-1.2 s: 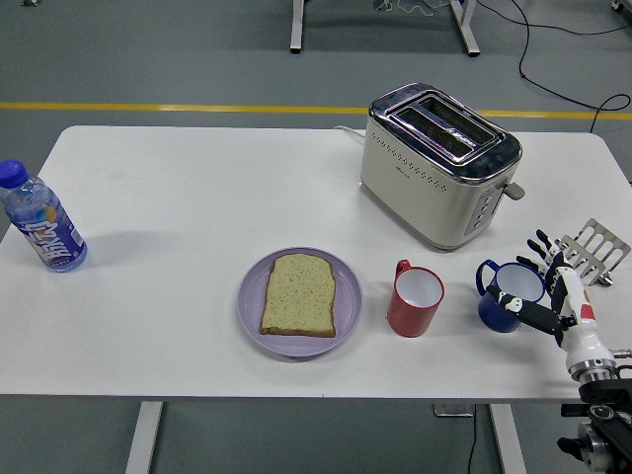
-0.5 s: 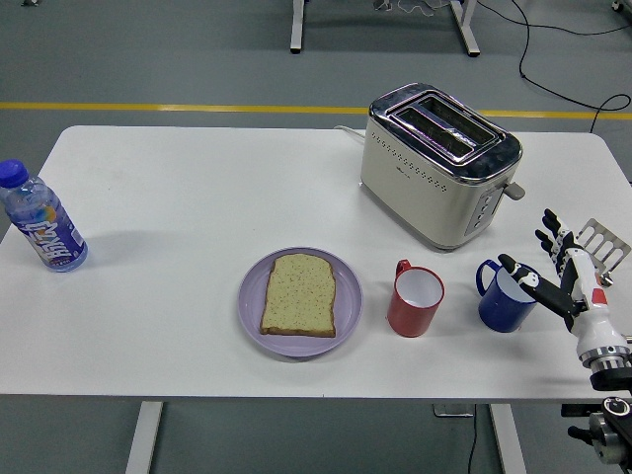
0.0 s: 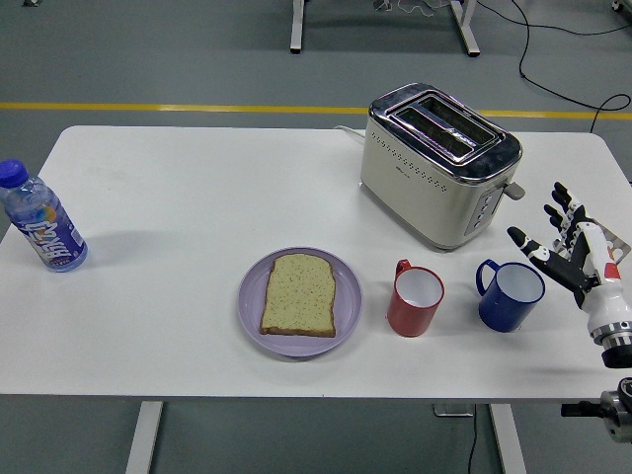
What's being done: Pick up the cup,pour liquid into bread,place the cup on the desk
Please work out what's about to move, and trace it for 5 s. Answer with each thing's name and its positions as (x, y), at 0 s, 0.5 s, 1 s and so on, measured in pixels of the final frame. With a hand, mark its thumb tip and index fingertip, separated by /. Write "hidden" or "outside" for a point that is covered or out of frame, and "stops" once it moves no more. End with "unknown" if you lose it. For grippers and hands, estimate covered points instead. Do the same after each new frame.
white and black five-fingered robot hand: (512, 231)/(558, 185) (548, 197)/(599, 152) (591, 163)/(630, 127) (620, 181)/(630, 146) (630, 211)/(630, 176) (630, 239)/(628, 202) (630, 249)/(625, 212) (630, 252)/(624, 217) (630, 255)/(630, 217) stops

